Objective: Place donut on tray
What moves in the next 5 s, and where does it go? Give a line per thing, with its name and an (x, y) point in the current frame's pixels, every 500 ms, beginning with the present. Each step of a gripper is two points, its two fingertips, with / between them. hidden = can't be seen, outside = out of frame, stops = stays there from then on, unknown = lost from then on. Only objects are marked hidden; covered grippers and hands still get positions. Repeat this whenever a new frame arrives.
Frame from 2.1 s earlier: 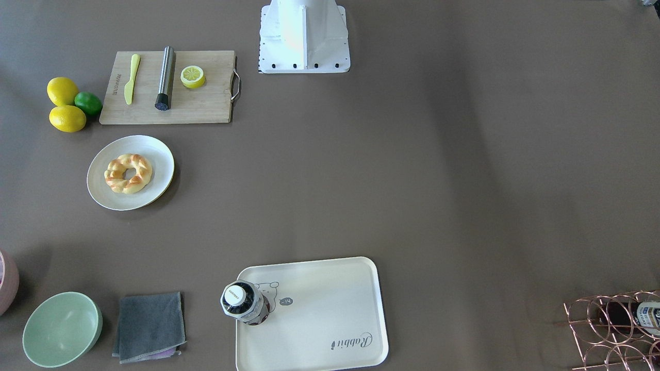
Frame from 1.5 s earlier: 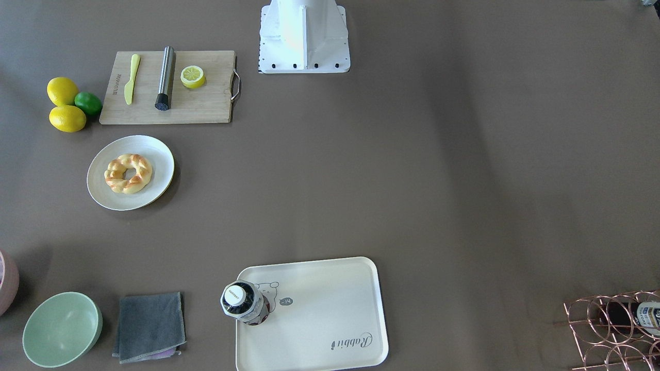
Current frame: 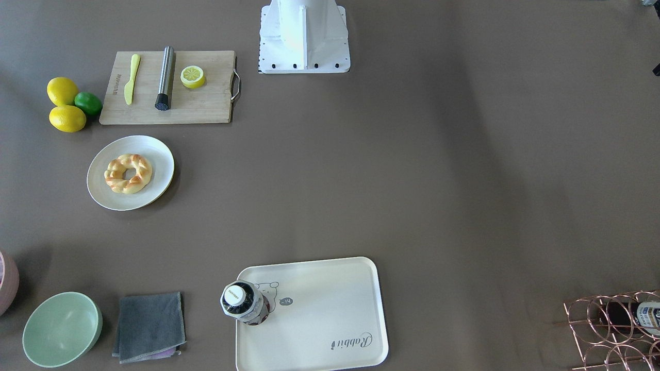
white round plate: (130, 172) (130, 172) (130, 172) (130, 172) (130, 172) (139, 178) (161, 183) (205, 177) (261, 160) (270, 155) (279, 150)
golden braided donut: (128, 173) (128, 173) (128, 173) (128, 173) (128, 173) (138, 177) (161, 179) (204, 173) (258, 155) (267, 150) (276, 146)
robot's left gripper: outside/(658, 75) outside/(657, 76) outside/(658, 77) outside/(659, 78) outside outside (620, 135)/(586, 124) (447, 152)/(409, 147) (354, 142)/(317, 138) (347, 143)/(313, 140) (348, 147)/(323, 144)
robot's right gripper: outside (23, 167)/outside (78, 178)/(44, 180) (100, 181)/(69, 183) (101, 183)/(81, 184) (98, 183)/(96, 184) (119, 183)/(118, 183) (162, 174)/(160, 174) (221, 150)/(220, 150) (239, 142)/(238, 142) (240, 139)/(238, 139)

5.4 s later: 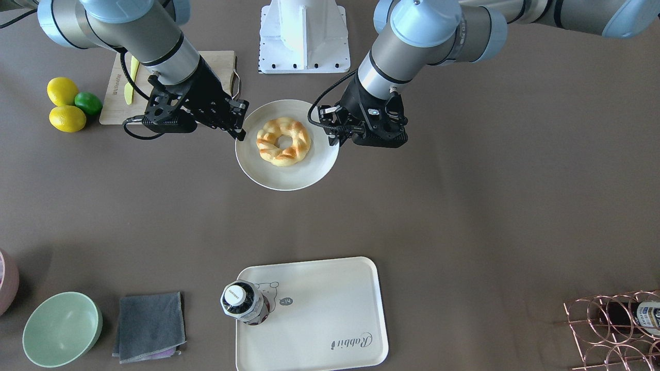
white round plate: (287, 145) (301, 160) (315, 174) (327, 215) (336, 273) (338, 304) (332, 307) stops
golden braided donut: (284, 141) (297, 155) (310, 170) (320, 211) (328, 268) (329, 299) (323, 302) stops
robot's left gripper: (338, 147)/(330, 146) (336, 146)/(335, 146) (354, 157)/(352, 157) (389, 209)/(388, 209) (396, 267)/(395, 268) (373, 280)/(372, 281) (367, 283)/(366, 283) (375, 283)/(356, 290) (422, 232)/(387, 236) (540, 190)/(500, 181) (643, 151)/(602, 135)
robot's right gripper: (242, 138)/(241, 138) (244, 137)/(241, 137) (235, 144)/(212, 143) (137, 173)/(98, 173) (26, 205)/outside outside outside outside outside outside outside

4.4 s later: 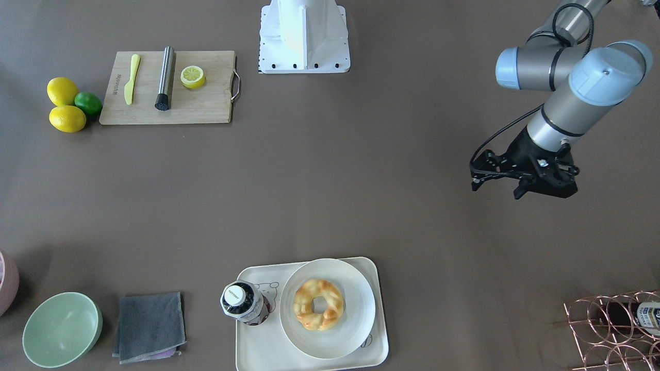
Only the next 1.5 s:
robot's left gripper: (510, 198)/(471, 191) (624, 161)/(582, 147) outside/(631, 115) outside/(637, 113)

